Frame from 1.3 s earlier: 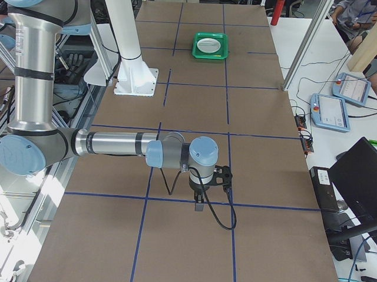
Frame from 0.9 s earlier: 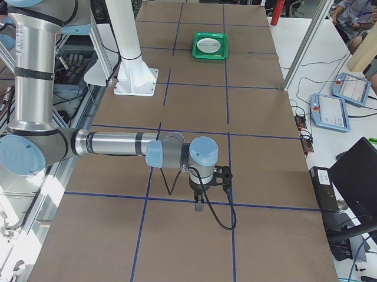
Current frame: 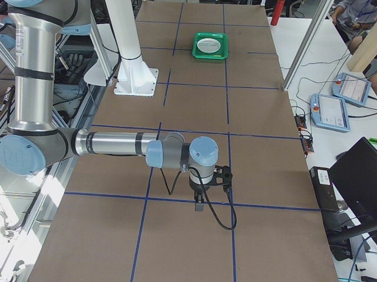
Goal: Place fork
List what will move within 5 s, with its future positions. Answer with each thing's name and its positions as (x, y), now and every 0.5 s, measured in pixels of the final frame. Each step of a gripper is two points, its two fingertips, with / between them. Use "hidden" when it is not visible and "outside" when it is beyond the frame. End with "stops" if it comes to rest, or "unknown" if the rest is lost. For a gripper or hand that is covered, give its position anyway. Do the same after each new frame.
pale green plastic fork: (209, 45) (209, 45) (209, 45) (209, 45) (209, 45) (209, 45) (208, 44) (208, 42) (210, 35) stops
robot's left gripper: (216, 3)/(216, 7) (212, 21)/(212, 26) (209, 35)/(209, 41) (208, 41)/(208, 46) (207, 43)/(207, 48) (207, 44)/(206, 49) (207, 46)/(206, 47) (206, 44)/(206, 45) (208, 37)/(208, 38) stops

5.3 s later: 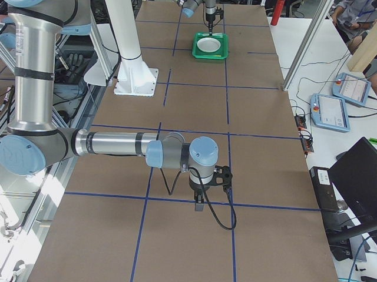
robot's left gripper: (210, 37)/(210, 38) (210, 37)/(210, 38) (209, 38)/(209, 39) (208, 39)/(208, 40) (208, 39)/(208, 40) (208, 38)/(207, 41) (208, 34)/(207, 39) (213, 25)/(212, 29) (221, 10)/(218, 15) outside outside

